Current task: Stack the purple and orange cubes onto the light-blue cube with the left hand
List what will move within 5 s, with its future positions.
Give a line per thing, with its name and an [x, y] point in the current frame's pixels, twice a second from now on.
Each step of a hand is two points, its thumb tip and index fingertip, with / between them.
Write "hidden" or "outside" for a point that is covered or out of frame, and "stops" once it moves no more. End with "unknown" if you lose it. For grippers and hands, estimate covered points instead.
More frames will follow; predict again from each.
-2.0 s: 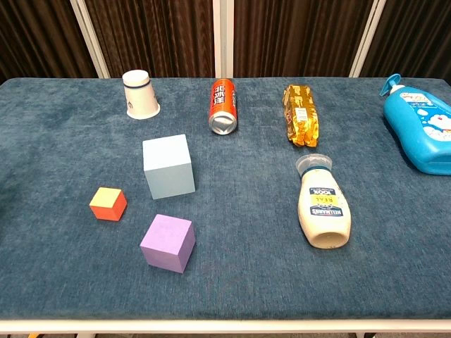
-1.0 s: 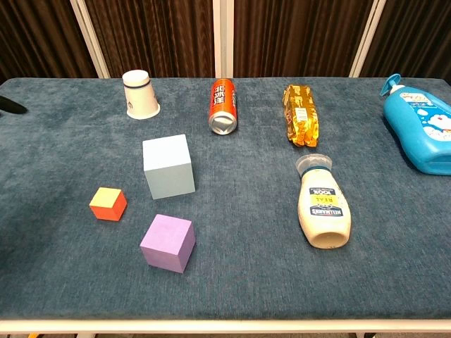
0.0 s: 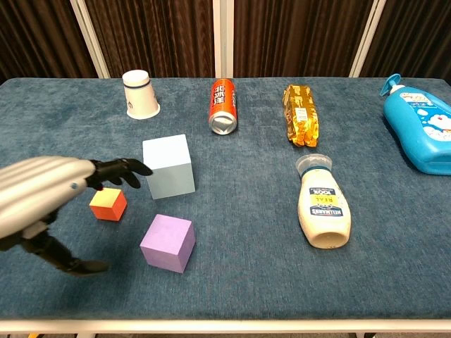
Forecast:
purple cube: [168, 243] [168, 243] [168, 242] [137, 217] [62, 163] [97, 118] [142, 126] [152, 133] [160, 135] [162, 139] [163, 139]
left robot hand: [108, 266]/[151, 173] [140, 266]/[181, 190] [153, 262]/[190, 198] [125, 231]/[158, 177] [48, 173]/[83, 123] [85, 125]/[113, 84] [133, 132]/[156, 94] [145, 140]/[165, 102] [154, 142]/[172, 105] [157, 146]/[174, 109] [158, 145]/[173, 101]

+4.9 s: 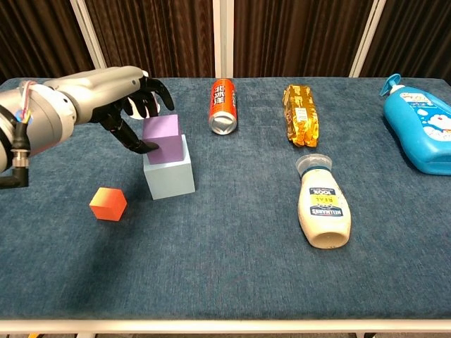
orange cube: [109, 204] [109, 204] [109, 204] [109, 204] [109, 204] [109, 204] [101, 196] [68, 128] [89, 91] [135, 101] [155, 112]
left robot hand: [159, 146]/[173, 109] [157, 141]/[175, 68] [60, 157]/[78, 78] [57, 208]/[82, 130] [96, 219]/[125, 145] [104, 215]/[131, 155] [100, 204]/[125, 151] [69, 135]/[93, 79] [90, 98]/[115, 40] [137, 107]/[162, 53] [157, 118]/[181, 66]

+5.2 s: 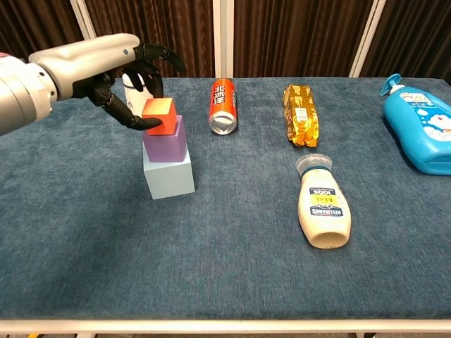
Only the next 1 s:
left robot hand: [162, 122]/[185, 70] [163, 122]/[187, 71] [159, 134]/[186, 56]

